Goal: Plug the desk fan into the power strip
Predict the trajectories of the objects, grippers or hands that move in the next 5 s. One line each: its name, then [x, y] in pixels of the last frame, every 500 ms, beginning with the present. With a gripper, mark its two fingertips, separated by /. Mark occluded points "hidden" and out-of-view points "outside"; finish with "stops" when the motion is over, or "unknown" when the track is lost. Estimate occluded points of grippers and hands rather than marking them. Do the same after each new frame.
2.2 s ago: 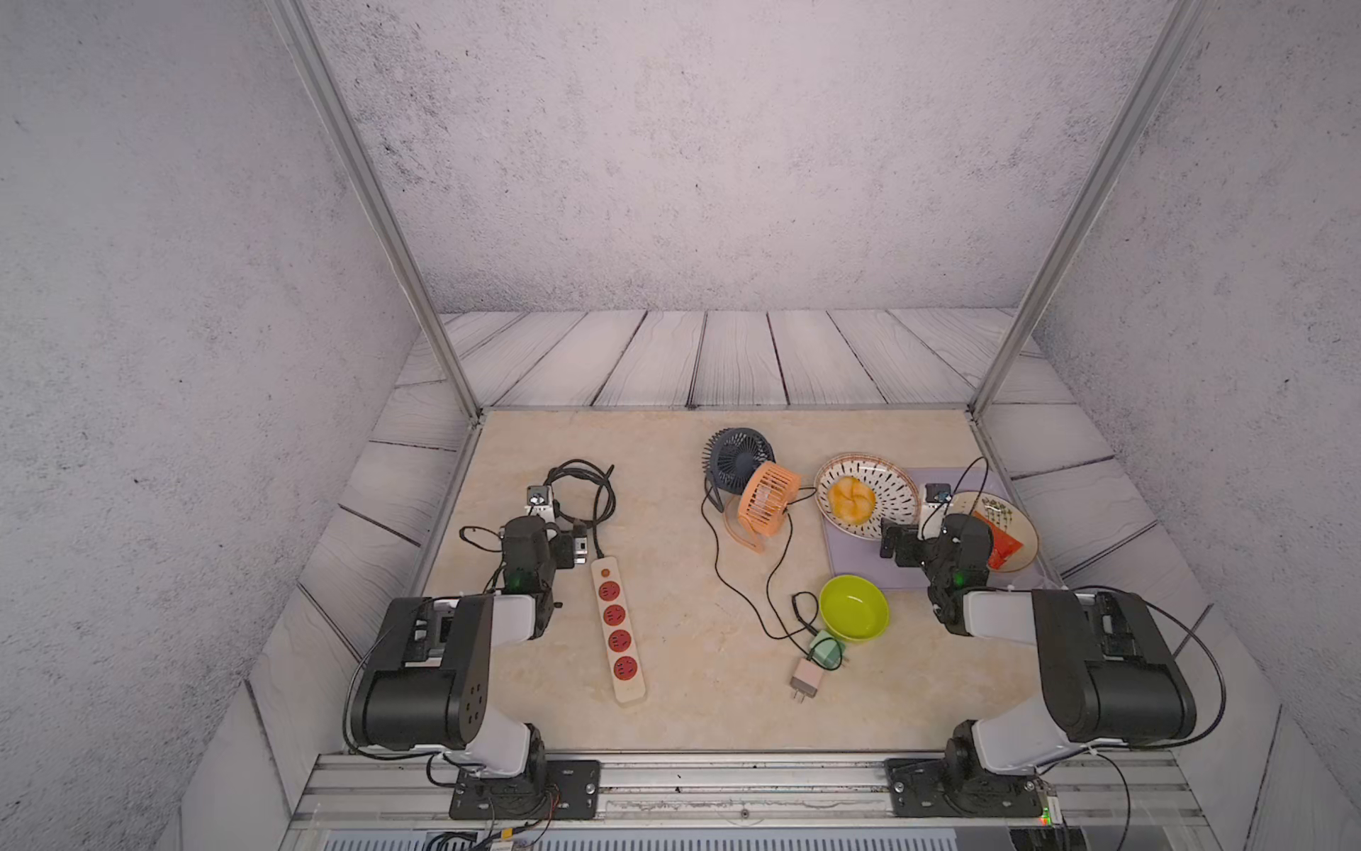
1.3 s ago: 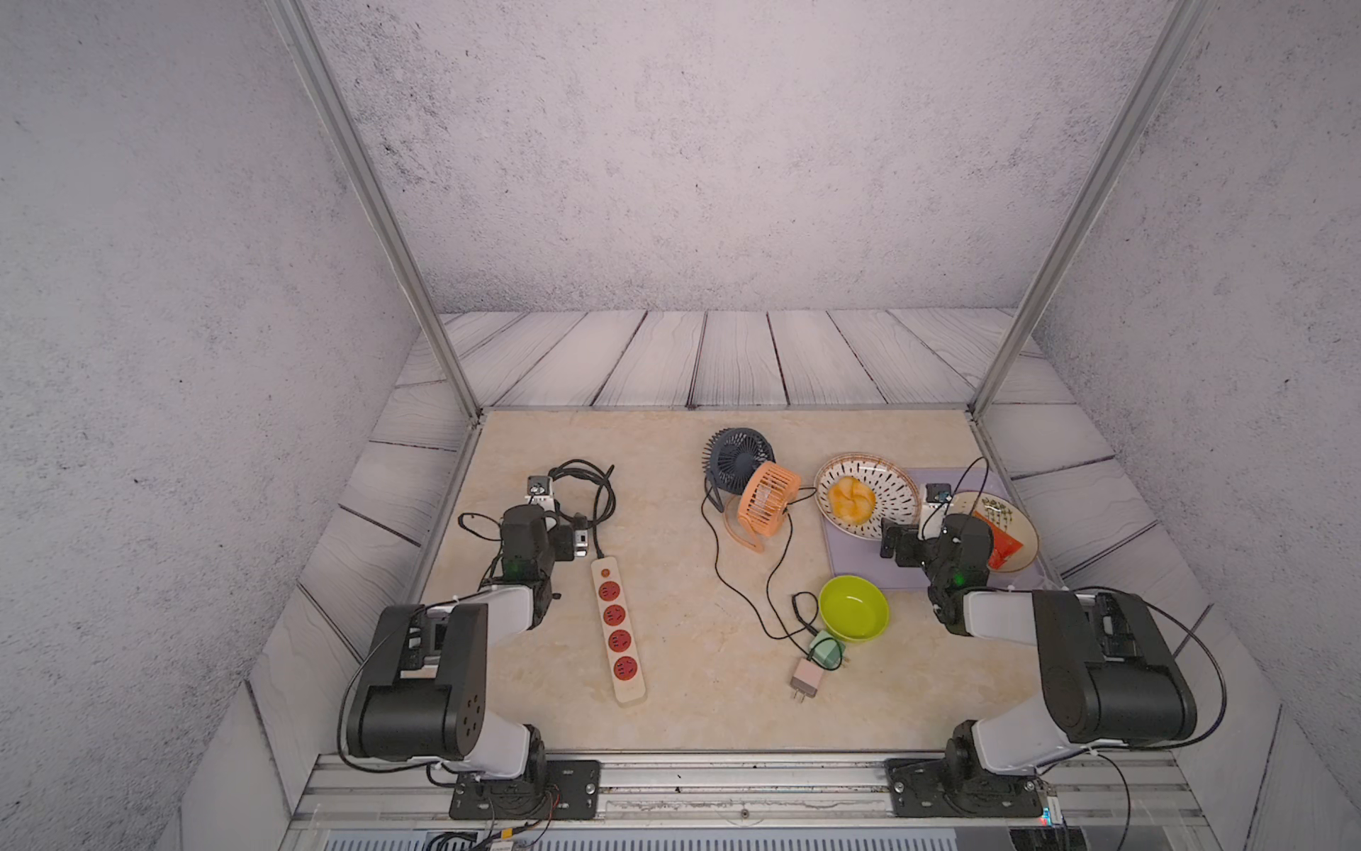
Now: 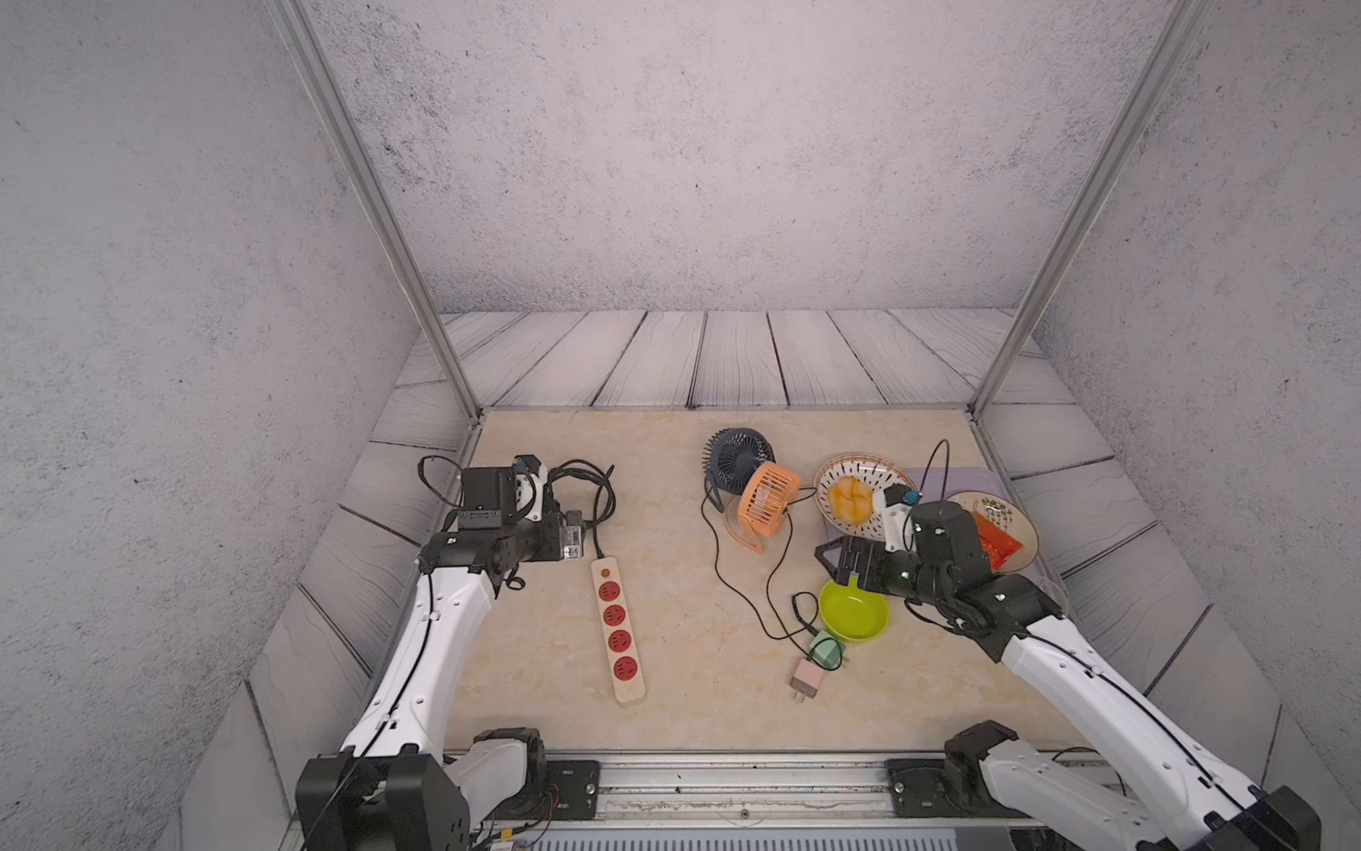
white power strip with red sockets: [619, 630] [619, 630] [619, 630] [619, 630] [619, 630] [613, 627] [606, 608] [603, 578] stops
robot's left gripper: [526, 531]/[583, 528] [527, 535]/[583, 531] [533, 544]/[587, 541] [571, 597]/[620, 595] [595, 594]/[632, 594] [599, 589]/[630, 590] [603, 565]/[629, 569] [601, 525]/[633, 533] [573, 494]/[628, 504] [559, 511]/[614, 518] [557, 507]/[611, 512]
robot's right gripper: [817, 552]/[861, 561] [751, 602]/[797, 604] [769, 605]/[820, 607] [764, 600]/[813, 603] [767, 597]/[816, 600] [772, 597]/[821, 599] [778, 596]/[828, 598] [784, 586]/[836, 590] [776, 507]/[831, 521] [748, 474]/[801, 491] [740, 484]/[791, 498]

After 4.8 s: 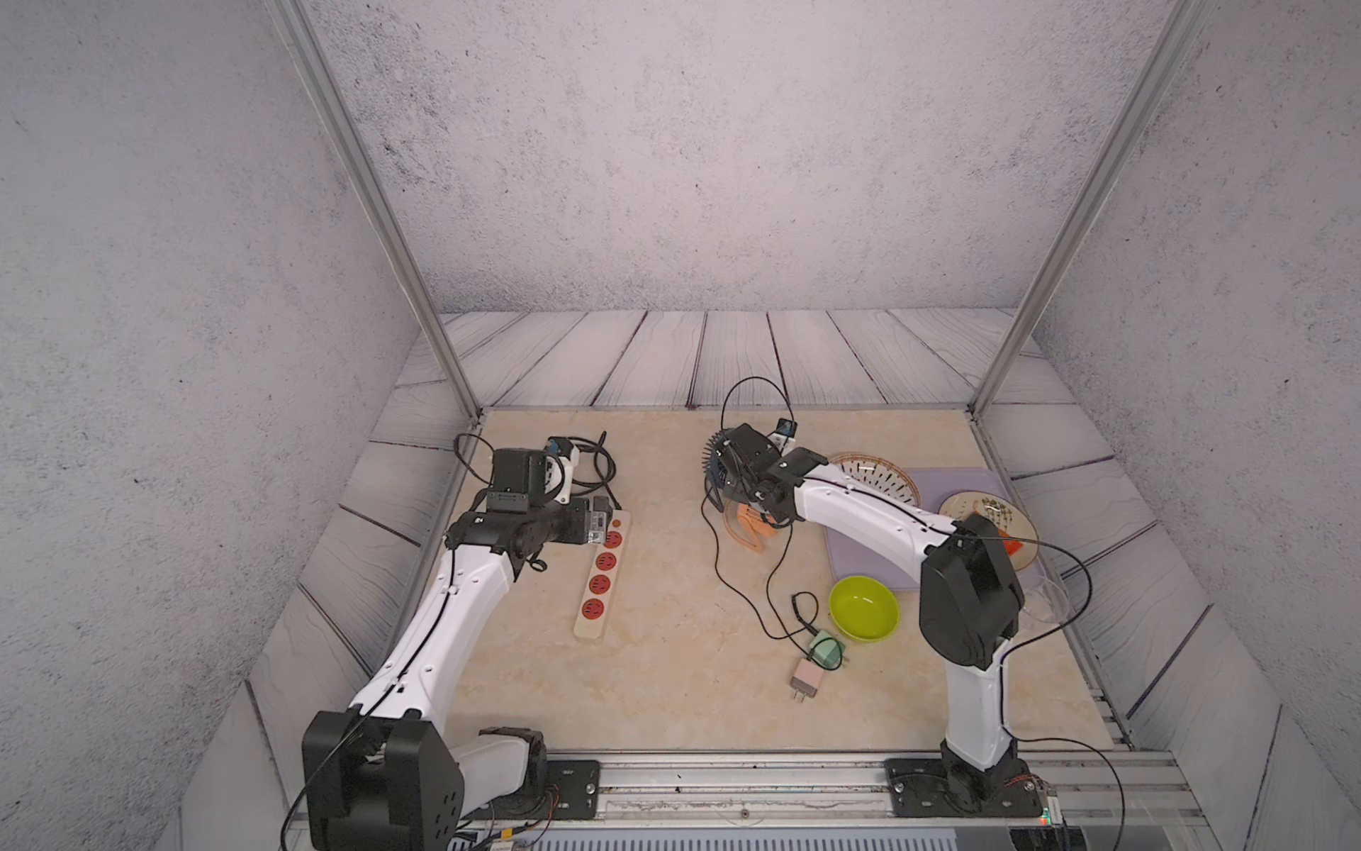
pink plug adapter: [806, 677] [806, 677] [806, 677] [806, 677] [806, 677] [806, 677] [806, 677] [806, 677] [807, 677] [803, 666] [765, 604]
robot's left gripper: [555, 508]/[609, 512] [600, 520]/[648, 532] [700, 565]/[731, 608] [754, 595]/[751, 638] [785, 624]/[777, 650] [790, 626]/[783, 650] [800, 646]/[786, 680] [806, 653]/[788, 693] [810, 652]/[795, 691] [810, 661]/[800, 690] [794, 622]/[787, 652]
robot's right gripper: [742, 479]/[793, 495] [755, 496]/[808, 509] [771, 503]/[826, 515] [811, 491]/[869, 507] [897, 504]/[958, 531] [906, 520]/[968, 547] [908, 527]/[970, 554] stops

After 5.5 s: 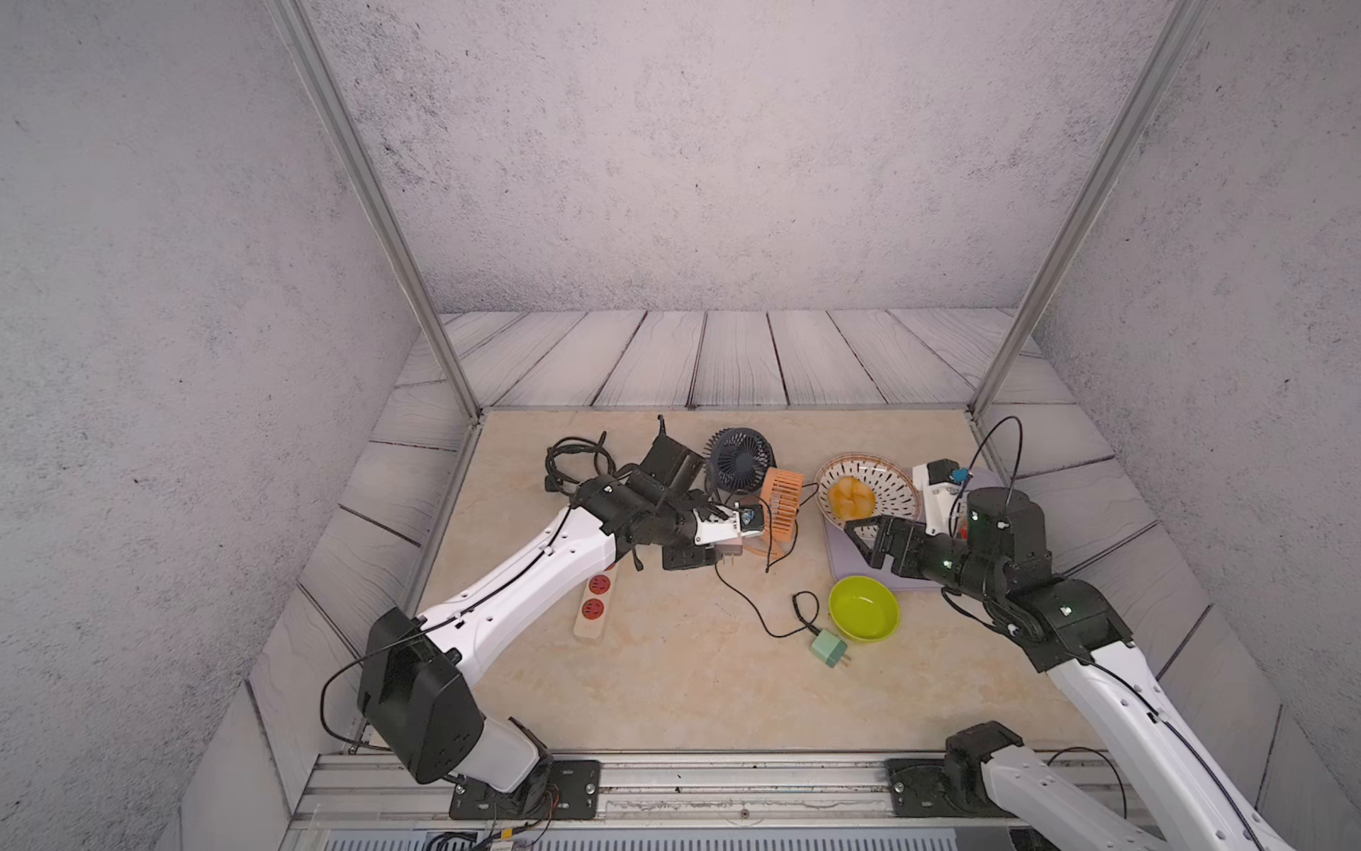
pink plug adapter: [727, 543] [715, 546] [717, 540] [728, 540] [731, 543] [733, 546] [752, 532] [774, 513] [787, 491] [793, 481] [744, 472]
robot's left gripper: [717, 526]/[719, 557] [704, 533]/[705, 565] [707, 522]/[710, 554] [718, 516]/[719, 549] [724, 528]/[723, 561] [724, 504]/[724, 569] [717, 488]/[736, 548] [764, 483]/[792, 534] [780, 476]/[804, 516] [788, 479]/[804, 503] [735, 474]/[750, 494]
robot's right gripper: [846, 527]/[886, 534] [754, 545]/[772, 548] [745, 544]/[760, 546] [750, 540]/[762, 545] [736, 534]/[744, 540] [736, 532]/[738, 535] [794, 494]/[797, 497] [807, 477]/[810, 482] [802, 479]/[804, 483] [803, 480]/[805, 484] [814, 495]/[829, 501]

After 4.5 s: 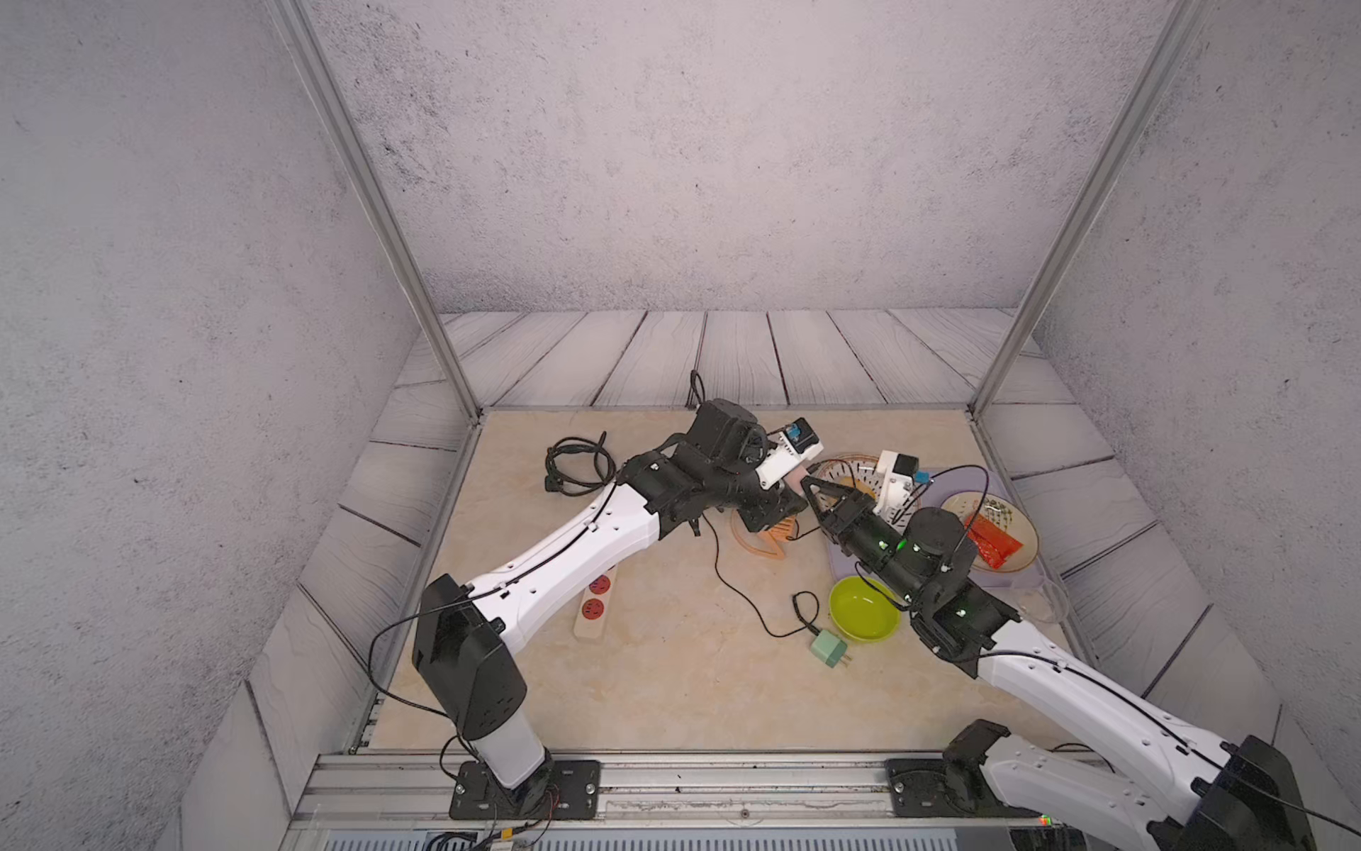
pink plug adapter: [793, 481] [744, 472] [712, 528] [710, 530] [708, 523] [715, 523] [712, 521] [722, 521] [762, 525] [776, 541] [785, 547]
robot's left gripper: [788, 479]/[804, 503] [735, 474]/[750, 494] [707, 524]/[712, 550] [705, 523]/[705, 552] [704, 518]/[704, 548] [710, 520]/[711, 549] [709, 520]/[710, 549] [700, 505]/[707, 561] [599, 495]/[645, 524] [583, 514]/[632, 525] [591, 549]/[636, 554]
robot's right gripper: [803, 480]/[805, 484] [814, 495]/[829, 501] [783, 531]/[807, 496] [751, 548]/[750, 496] [732, 546]/[728, 501] [717, 547]/[715, 510] [715, 542]/[714, 523] [720, 538]/[720, 521] [761, 543]/[765, 526] [774, 560]/[779, 544] [784, 564]/[789, 548]

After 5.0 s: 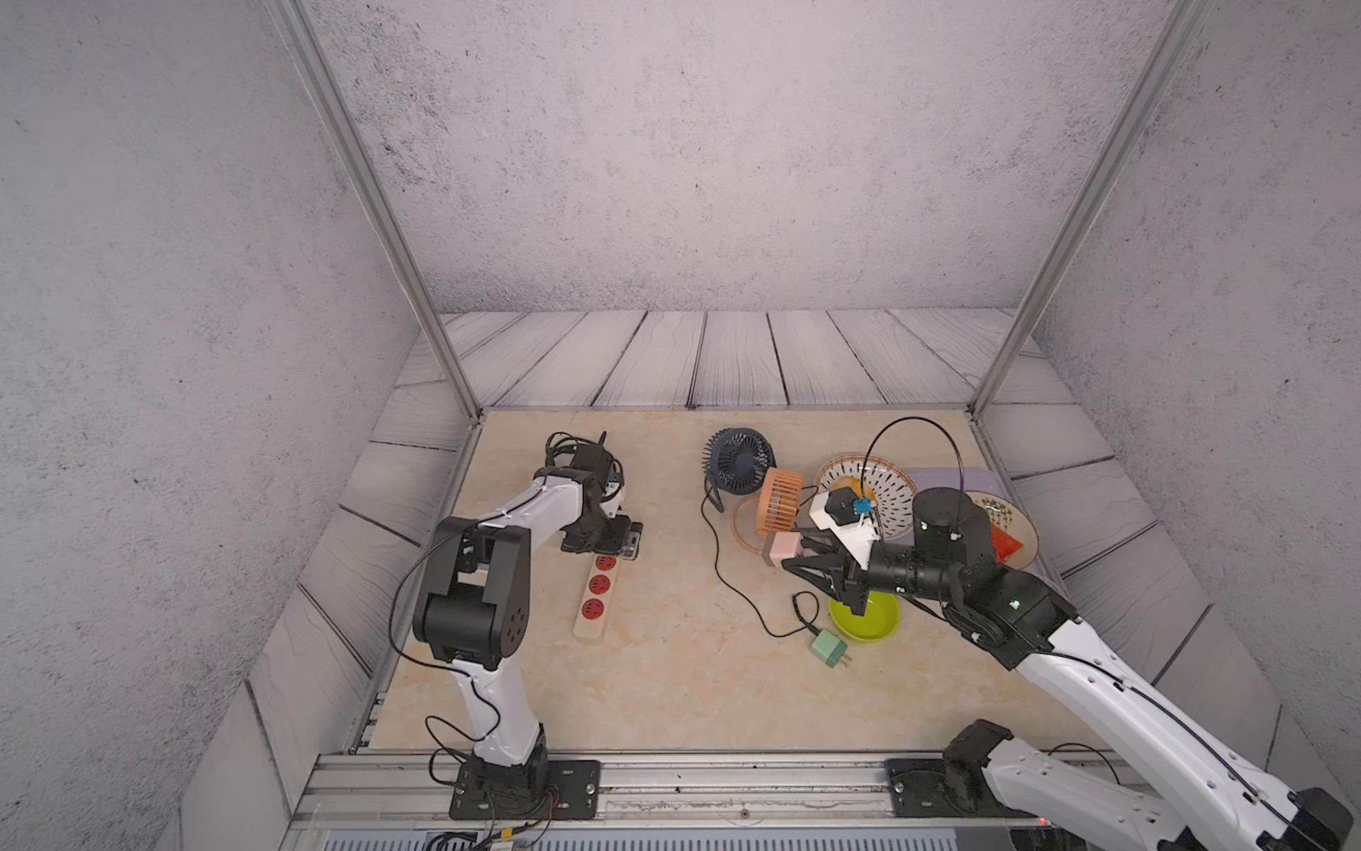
white power strip with red sockets: [602, 574] [621, 582] [646, 591] [654, 594] stops
pink plug adapter: [785, 547] [790, 547] [783, 541] [763, 526] [742, 511] [719, 517] [695, 528] [670, 538] [666, 545] stops
robot's left gripper: [591, 549]/[636, 554] [615, 560]/[638, 562] [647, 578]/[672, 579] [646, 577]/[687, 578] [588, 531]/[638, 530] [536, 512]/[591, 509] [510, 509]/[568, 504] stops
robot's right gripper: [784, 564]/[789, 548] [788, 564]/[793, 547] [789, 565]/[795, 549] [777, 567]/[783, 552] [744, 529]/[750, 514] [708, 509]/[711, 494] [668, 539]/[669, 525] [657, 551]/[658, 536] stops

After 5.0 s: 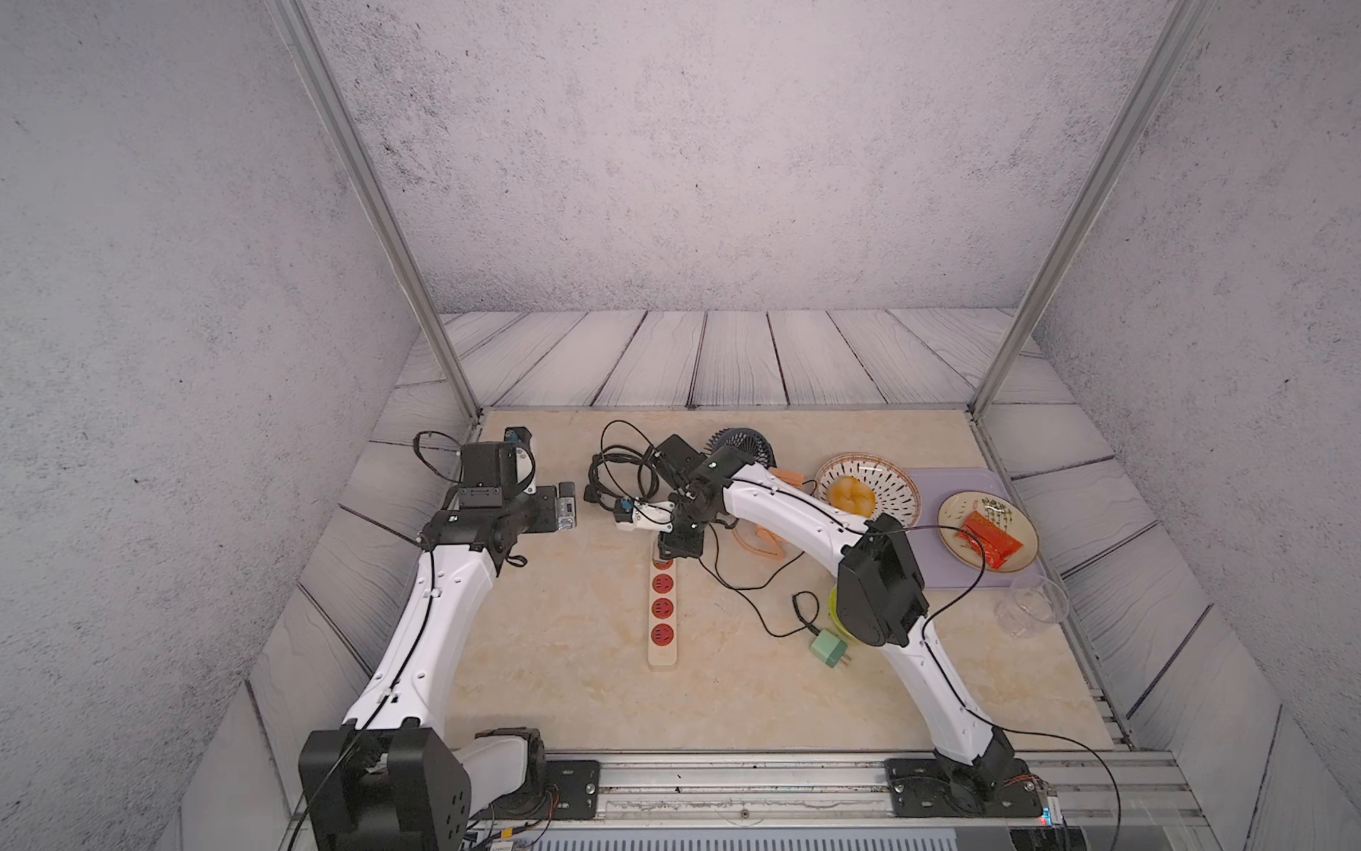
robot's right gripper: [660, 560]/[662, 546] [661, 561]/[663, 547] [662, 563]/[663, 549] [662, 563]/[663, 549] [654, 565]/[656, 552] [653, 567]/[655, 553] [650, 570]/[652, 556] [654, 573]/[656, 558] [656, 565]/[658, 551] [674, 586]/[678, 560] [663, 561]/[674, 510]

